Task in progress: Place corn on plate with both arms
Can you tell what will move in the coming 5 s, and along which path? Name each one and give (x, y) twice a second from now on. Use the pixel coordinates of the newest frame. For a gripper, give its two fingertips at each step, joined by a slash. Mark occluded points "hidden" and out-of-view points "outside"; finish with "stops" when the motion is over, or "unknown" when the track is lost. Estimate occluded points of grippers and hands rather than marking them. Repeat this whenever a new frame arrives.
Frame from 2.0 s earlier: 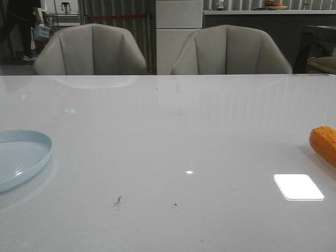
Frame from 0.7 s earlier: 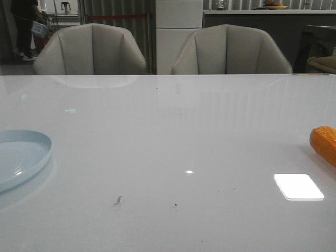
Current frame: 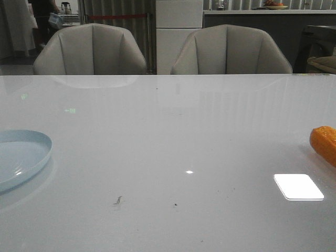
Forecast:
light blue plate: (0, 163) (0, 163) (0, 163) (0, 163) (0, 162) (13, 150) (80, 115) (141, 112) (158, 144) (164, 159) (164, 161)
robot's left gripper: outside outside outside outside outside outside (37, 110)/(43, 108) (112, 111)/(118, 109) (121, 157)/(127, 156) (110, 159)/(134, 155) (114, 124)/(136, 120)

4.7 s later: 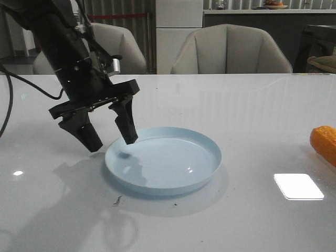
orange corn cob: (335, 149) (335, 149) (335, 149) (335, 149) (335, 149) (335, 150) (331, 139) (284, 87) (208, 91) (177, 128) (167, 140)
robot's left gripper: (107, 160)/(134, 154) (110, 75)/(131, 73) outside outside outside outside outside outside outside stops
robot's right gripper: outside outside outside outside (317, 138)/outside (314, 160)/outside (319, 159)/outside (258, 80)/(284, 81) (170, 87)/(195, 88) (148, 143)/(173, 143) (140, 130)/(172, 130)

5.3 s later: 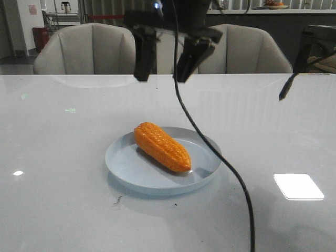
robot's right gripper: (138, 88)/(171, 89) outside outside outside outside outside outside outside outside outside outside

